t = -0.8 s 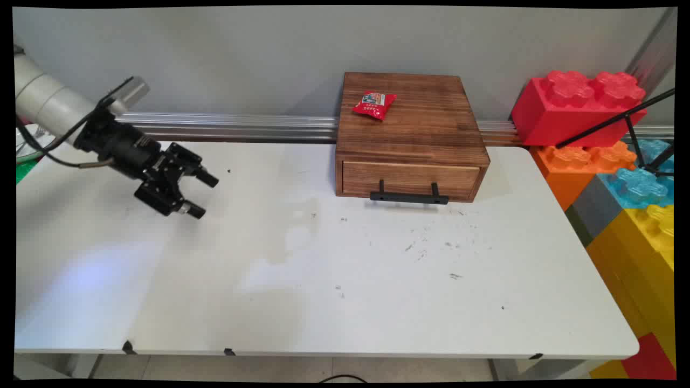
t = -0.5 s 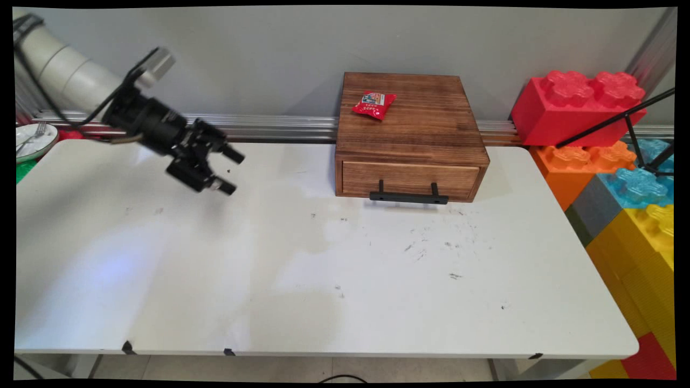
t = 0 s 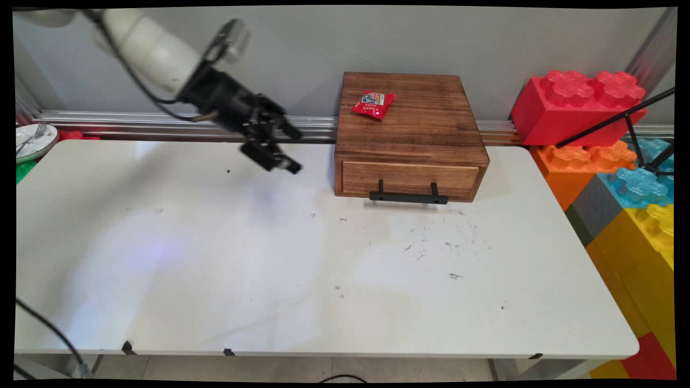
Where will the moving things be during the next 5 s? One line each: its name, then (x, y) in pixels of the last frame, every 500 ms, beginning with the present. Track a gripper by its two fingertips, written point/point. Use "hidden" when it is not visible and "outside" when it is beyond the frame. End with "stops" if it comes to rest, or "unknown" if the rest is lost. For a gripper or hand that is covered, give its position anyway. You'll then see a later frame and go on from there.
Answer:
wooden drawer with black handle: (409, 181) (409, 181) (409, 181) (409, 181) (409, 181) (409, 181) (409, 183) (410, 188) (410, 193) (411, 199) (413, 203)
black two-finger gripper: (299, 135)/(296, 169) (349, 143)/(348, 178) (369, 159)/(369, 194) (387, 176)/(389, 210) (400, 190)/(403, 223) (406, 197)/(410, 229) (411, 203)/(414, 236) (413, 213)/(416, 248) (414, 222)/(418, 259) (415, 235)/(418, 273) (414, 245)/(417, 285)

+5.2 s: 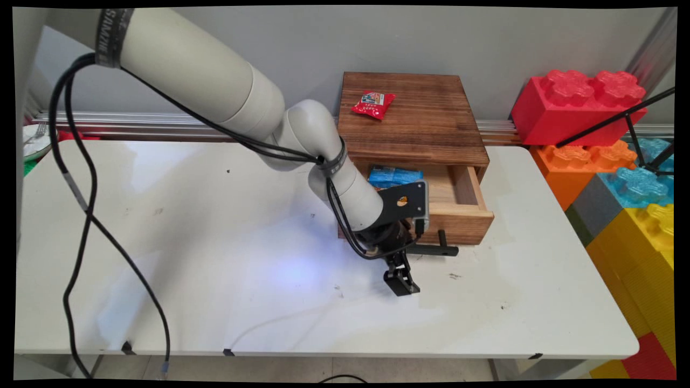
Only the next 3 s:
wooden drawer with black handle: (413, 205) (414, 208) (415, 211) (415, 214) (416, 218) (417, 223) (418, 228)
blue snack packet: (395, 178) (395, 183) (395, 188) (396, 192) (396, 197) (397, 205) (397, 212)
orange snack packet: hidden hidden hidden (387, 210) (387, 217) (388, 225) (388, 233)
black two-finger gripper: (414, 249)/(416, 290) (416, 256)/(419, 298) (419, 264)/(423, 306) (421, 270)/(425, 313) (422, 278)/(426, 322) (422, 289)/(427, 335) (420, 300)/(425, 347)

